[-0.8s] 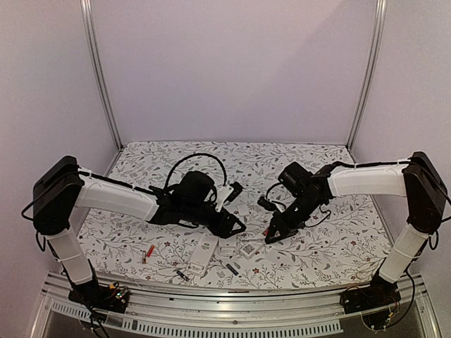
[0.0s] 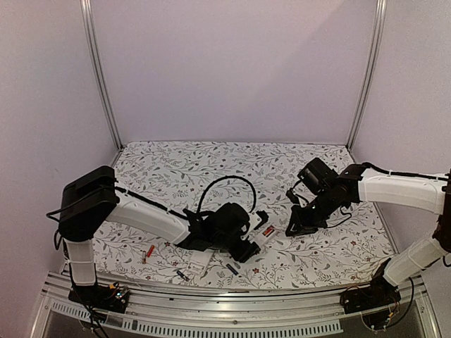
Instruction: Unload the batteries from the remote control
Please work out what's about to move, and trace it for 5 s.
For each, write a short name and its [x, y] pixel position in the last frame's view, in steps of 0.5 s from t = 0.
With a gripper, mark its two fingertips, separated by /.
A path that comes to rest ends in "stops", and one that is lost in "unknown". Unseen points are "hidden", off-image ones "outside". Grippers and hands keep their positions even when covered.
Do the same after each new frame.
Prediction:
red battery: [268, 231] [268, 231] [268, 231] hidden [290, 232] stops
clear-handled screwdriver: [286, 235] [285, 239] [283, 244] [277, 250] [289, 237] [307, 222] [309, 231] [302, 231] stops
robot's left gripper: [247, 236]/[259, 250] [252, 241]/[260, 252] [251, 240]/[257, 248] [251, 240]/[257, 248] [247, 233]/[258, 246] [227, 181]/[244, 190] [180, 174]/[196, 174] [174, 174]/[190, 174] [108, 171]/[124, 164] [97, 177]/[120, 172] [106, 175]/[130, 174]
robot's right gripper: [287, 235]/[291, 235] [287, 238]/[290, 238] [288, 243]/[291, 243] [284, 245]/[287, 246] [291, 237]/[294, 238] [313, 222]/[316, 223] [309, 230]/[319, 235] [301, 218]/[323, 227] [342, 173]/[363, 185] [359, 181]/[381, 189] [362, 174]/[385, 181]

